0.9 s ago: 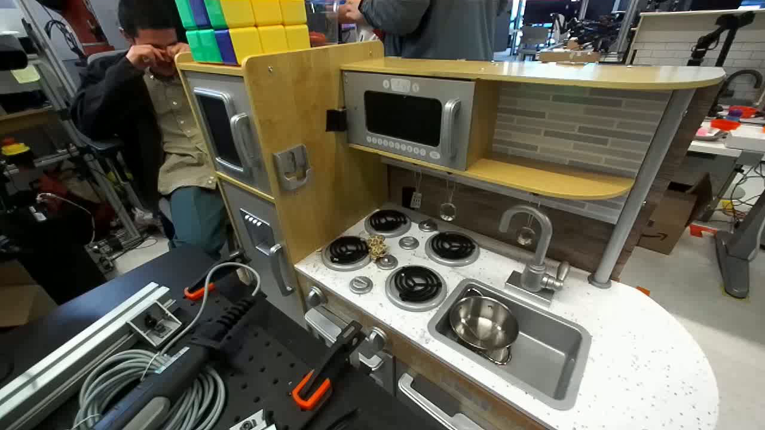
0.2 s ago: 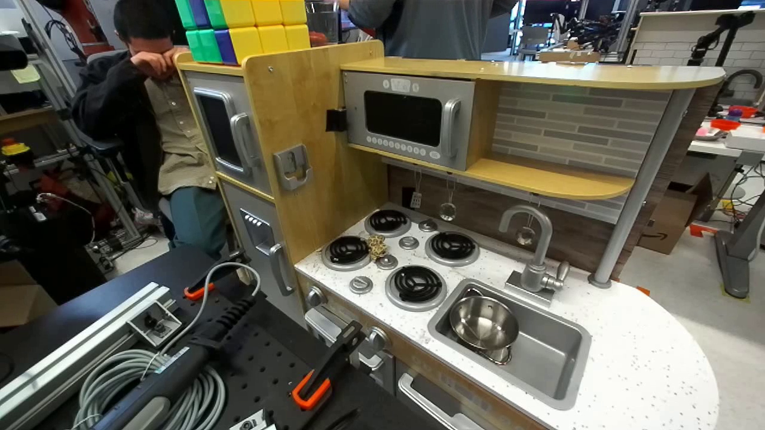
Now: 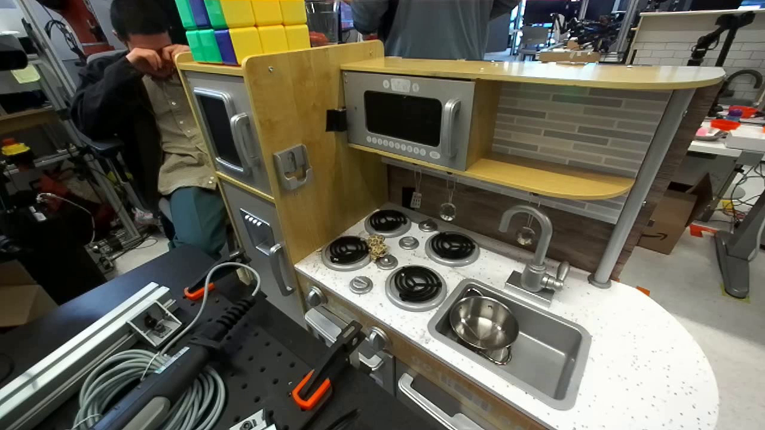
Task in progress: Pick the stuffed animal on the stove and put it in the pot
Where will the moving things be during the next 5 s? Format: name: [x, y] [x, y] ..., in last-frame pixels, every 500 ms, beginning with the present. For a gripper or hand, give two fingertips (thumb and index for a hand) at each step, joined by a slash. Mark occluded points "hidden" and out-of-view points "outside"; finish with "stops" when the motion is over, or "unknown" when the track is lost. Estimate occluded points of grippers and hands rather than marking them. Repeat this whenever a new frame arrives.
human hand on the left: [153, 61]/[163, 56] [129, 53]/[133, 45] [147, 61]/[155, 57] [145, 61]/[154, 58] [144, 62]/[152, 60] [138, 63]/[146, 62] [134, 59]/[142, 60] [123, 44]/[131, 49] [77, 45]/[76, 49] [42, 69]/[23, 69] outside
human hand on the right: [172, 57]/[165, 53] outside [169, 60]/[161, 56] [166, 62]/[158, 59] [163, 64]/[155, 62] [160, 65]/[152, 64] [158, 62]/[151, 61] [148, 60]/[141, 60] [121, 93]/[117, 100] [74, 134]/[73, 147] [7, 128]/[1, 140]
gripper: outside [284, 21]/[245, 14] [327, 151]/[303, 146] [369, 204]/[347, 196] [367, 201]/[346, 193] [358, 232]/[344, 215] [377, 234]/[364, 217] [382, 231]/[367, 216] [380, 232]/[366, 214] [379, 236]/[365, 216] [395, 213]/[380, 190]

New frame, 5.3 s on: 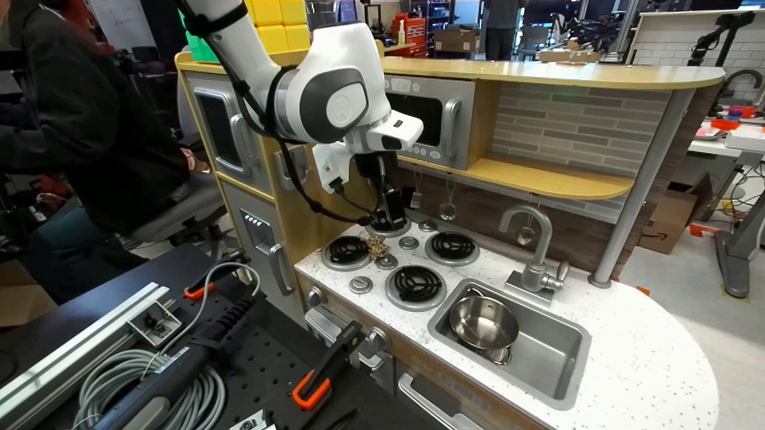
small spotted stuffed animal: [377, 247] [377, 247] [377, 247] [377, 247] [377, 247] [381, 246] [390, 244] [417, 251] [444, 257] [473, 267] [495, 313]
gripper: [398, 229]/[384, 205] [379, 247]/[368, 223] [376, 249]/[367, 225] [380, 249]/[370, 225] [383, 254]/[375, 233] [385, 250]/[382, 243] [400, 240]/[400, 239] [439, 235]/[439, 234] [457, 266]/[457, 265] [490, 266]/[490, 265] [503, 287]/[507, 279]

